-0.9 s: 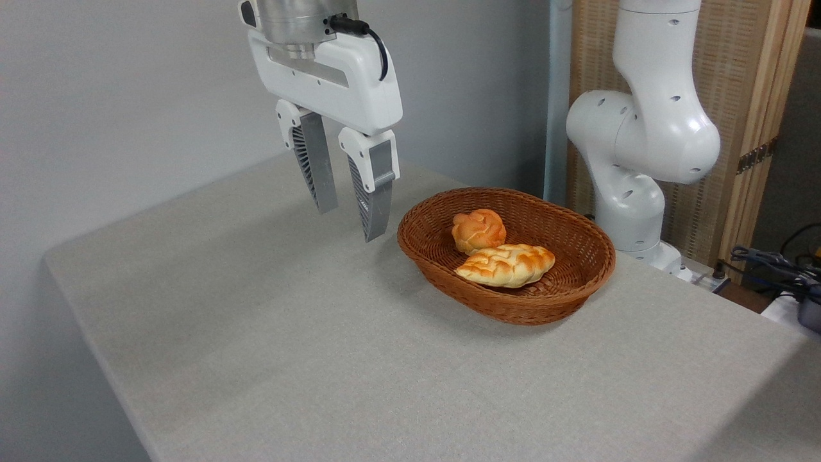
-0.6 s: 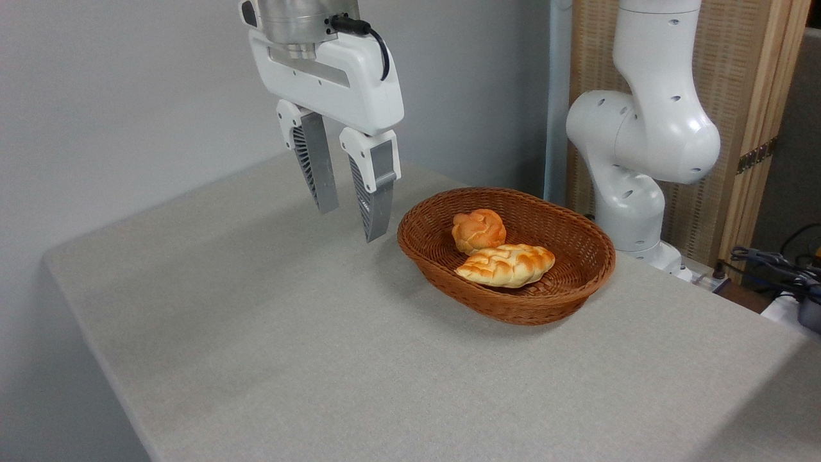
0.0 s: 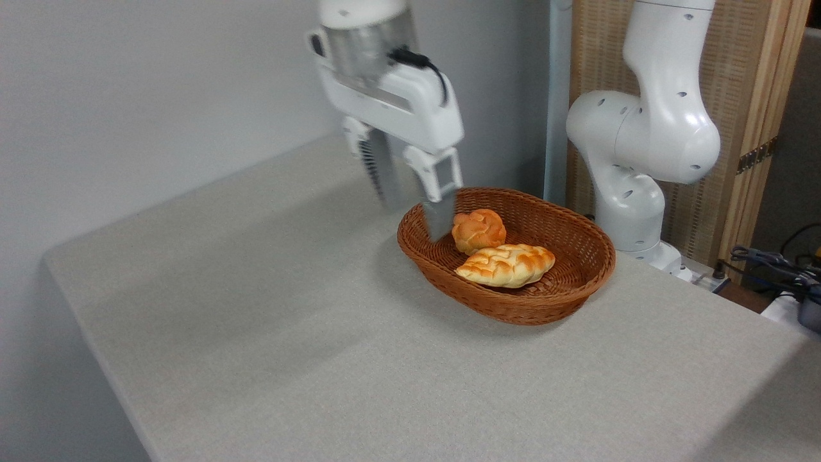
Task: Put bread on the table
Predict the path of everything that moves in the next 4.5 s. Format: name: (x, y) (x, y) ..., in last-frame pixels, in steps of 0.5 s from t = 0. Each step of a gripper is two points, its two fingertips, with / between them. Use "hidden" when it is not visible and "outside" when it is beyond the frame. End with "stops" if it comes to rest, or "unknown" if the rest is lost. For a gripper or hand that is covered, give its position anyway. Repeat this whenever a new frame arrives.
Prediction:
long braided bread: (507, 266) (507, 266) (507, 266) (507, 267) (502, 248) (426, 259) (384, 340) (377, 360) (375, 369) (374, 382)
robot gripper: (393, 208)/(440, 237) (466, 230)/(508, 255) (478, 259)/(521, 285) (481, 263)/(517, 289) (481, 247)/(506, 264) (406, 254)/(425, 277) (365, 336)/(386, 361) (357, 353)/(382, 384) (346, 322)/(381, 354) (331, 272)/(378, 302)

